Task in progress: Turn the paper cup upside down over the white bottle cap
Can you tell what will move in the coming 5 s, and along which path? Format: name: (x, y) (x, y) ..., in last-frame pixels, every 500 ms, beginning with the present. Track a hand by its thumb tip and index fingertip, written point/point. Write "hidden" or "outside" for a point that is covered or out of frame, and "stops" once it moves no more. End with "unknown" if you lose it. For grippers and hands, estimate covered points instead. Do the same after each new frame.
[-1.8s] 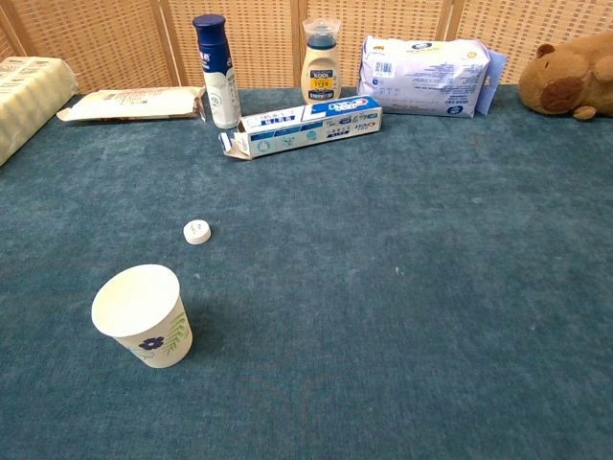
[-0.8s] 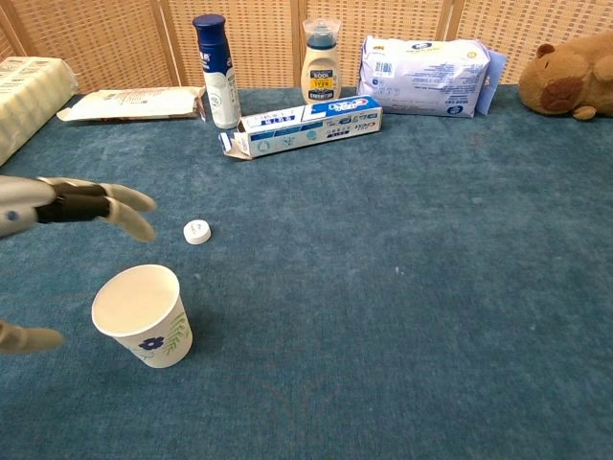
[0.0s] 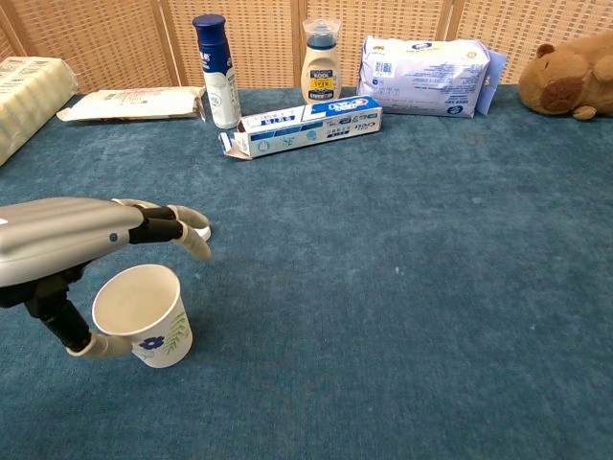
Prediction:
white floral paper cup: (145, 314) (144, 314) (149, 289) (157, 260) (169, 244) (168, 256) (155, 266) (155, 266) (155, 266) (162, 260) (163, 257)
five-fingered robot hand: (131, 345)/(209, 259) (133, 345)/(194, 288) (138, 311)/(183, 264) (147, 273)/(179, 226) (158, 240)/(181, 205) (157, 198)/(176, 173) (144, 207)/(172, 162) (150, 261)/(190, 215) (167, 291)/(205, 245) (178, 299)/(212, 251) (175, 294)/(214, 241)

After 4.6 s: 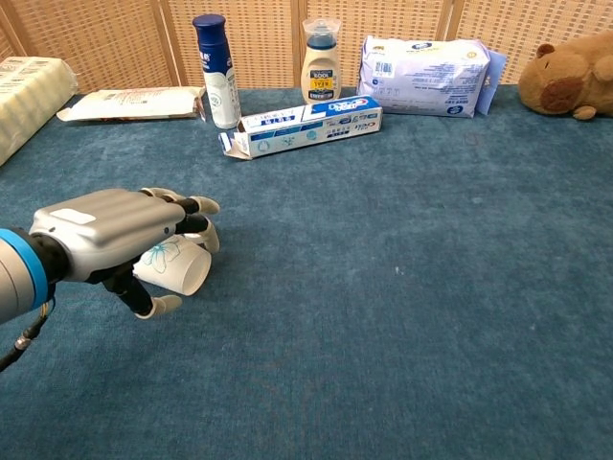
white floral paper cup: (164, 258) (163, 257) (163, 257) (162, 258) (162, 253) (160, 221) (160, 196) (171, 192) (184, 198) (192, 207) (185, 213)
five-fingered robot hand: (181, 301)/(214, 252) (173, 293)/(214, 238) (162, 290)/(213, 234) (154, 293)/(210, 247) (159, 287)/(208, 254) (164, 243)/(202, 204) (168, 200)/(189, 157) (178, 187)/(190, 146) (188, 193)/(198, 152) (193, 203)/(202, 161) (188, 209)/(198, 154)

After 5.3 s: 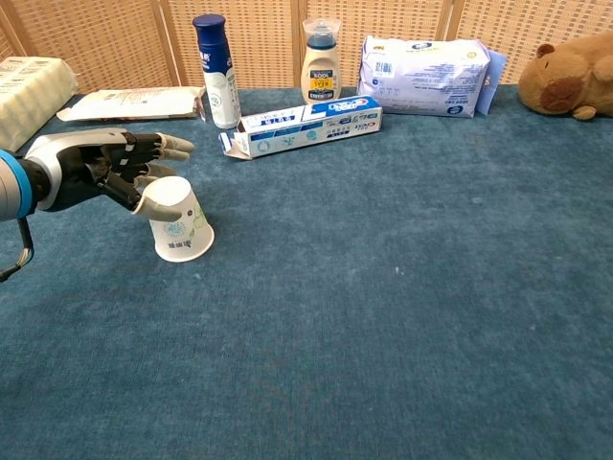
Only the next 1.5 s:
five-fingered robot hand: (181, 216)/(193, 148) (100, 195)/(128, 104) (13, 188)/(57, 76) outside

